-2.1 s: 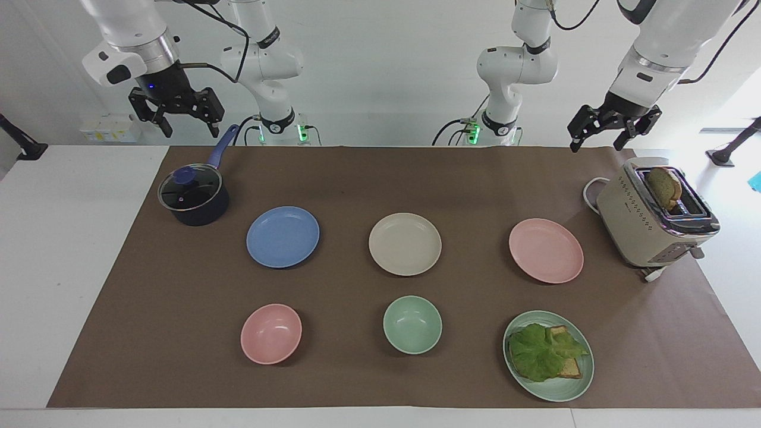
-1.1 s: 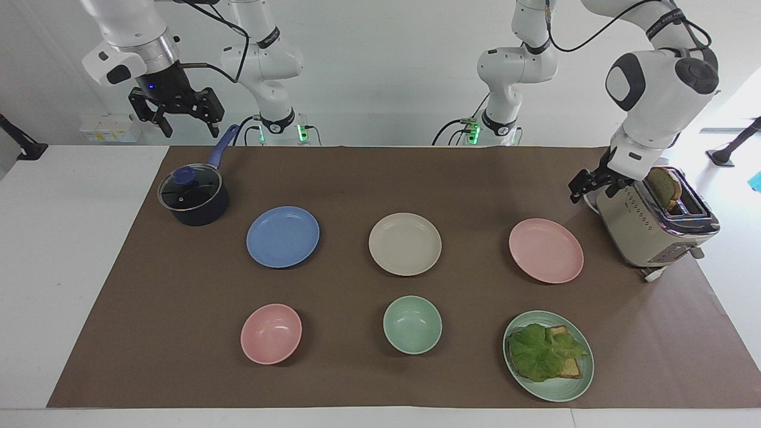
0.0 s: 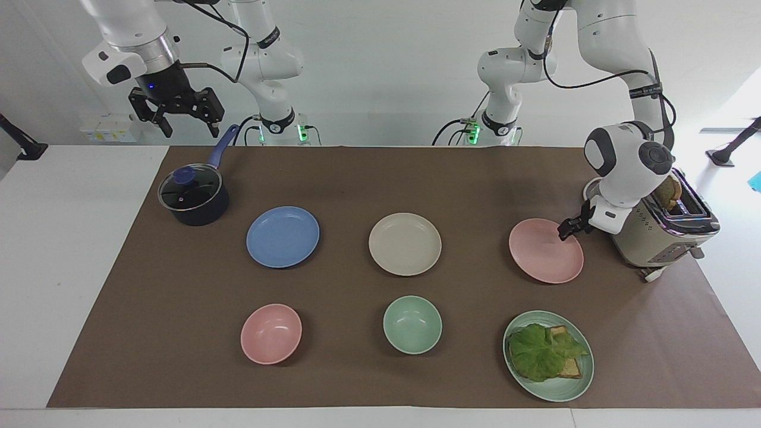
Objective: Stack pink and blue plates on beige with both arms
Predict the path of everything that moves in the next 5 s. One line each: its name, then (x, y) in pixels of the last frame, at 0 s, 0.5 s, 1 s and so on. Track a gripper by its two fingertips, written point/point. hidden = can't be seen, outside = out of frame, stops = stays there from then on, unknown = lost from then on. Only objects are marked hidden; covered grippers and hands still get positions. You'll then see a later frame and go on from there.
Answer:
pink plate: (546, 251) (542, 246) (543, 232) (479, 222) (424, 220) (408, 233) (405, 241) stops
robot's left gripper: (563, 238)/(587, 231) (573, 236)/(575, 236) (576, 220)/(577, 220) (516, 207)/(517, 206) (449, 203)/(450, 203) (439, 217)/(440, 217) (433, 221)/(449, 214) (471, 223)/(497, 211) (557, 197)/(592, 191) (582, 177)/(622, 172) (595, 168)/(636, 165)
robot's right gripper: (171, 134)/(215, 135) (171, 134)/(215, 135) (171, 134)/(215, 135) (174, 133)/(218, 133) (174, 134)/(217, 134) (174, 135)/(218, 135) (175, 135)/(218, 135) (180, 146)/(222, 146) (209, 195)/(246, 192) (228, 217)/(260, 213) (238, 222)/(267, 219)

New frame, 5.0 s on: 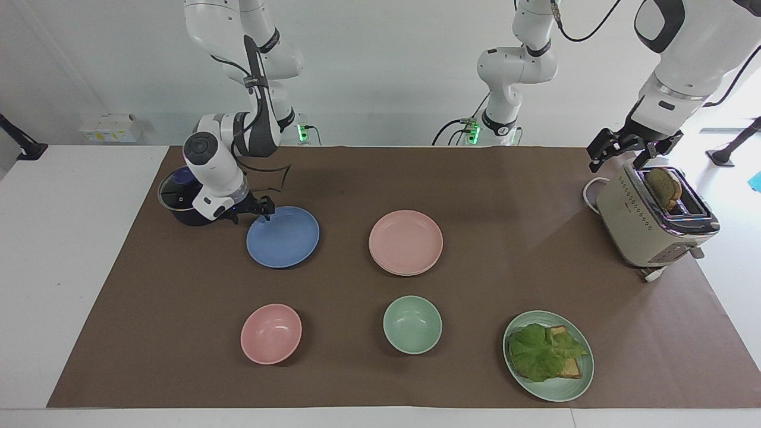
blue plate: (283, 237) (284, 225) (283, 221) (280, 214) (277, 202) (329, 209) (393, 218) (407, 231) (407, 238) stops
robot's right gripper: (238, 222)/(267, 219) (248, 225)/(259, 223) (249, 223)/(250, 223) (238, 217)/(240, 217) (232, 204)/(233, 204) (288, 211)/(290, 211) (352, 215)/(353, 215) (369, 228)/(370, 228) (370, 234)/(371, 234) (361, 235)/(377, 235) (309, 236)/(344, 236)

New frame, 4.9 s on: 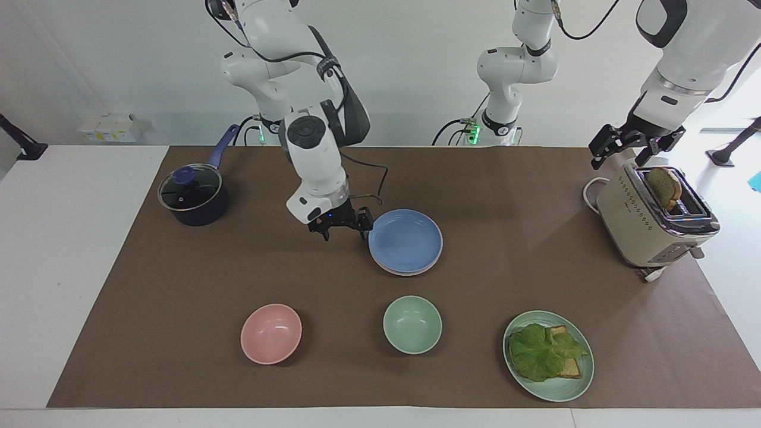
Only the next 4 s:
robot's right gripper: (329, 239)/(362, 238) (267, 223)/(305, 223) (220, 187)/(260, 187) (170, 156)/(212, 156) (161, 136)/(206, 137) (165, 135)/(210, 135) stops

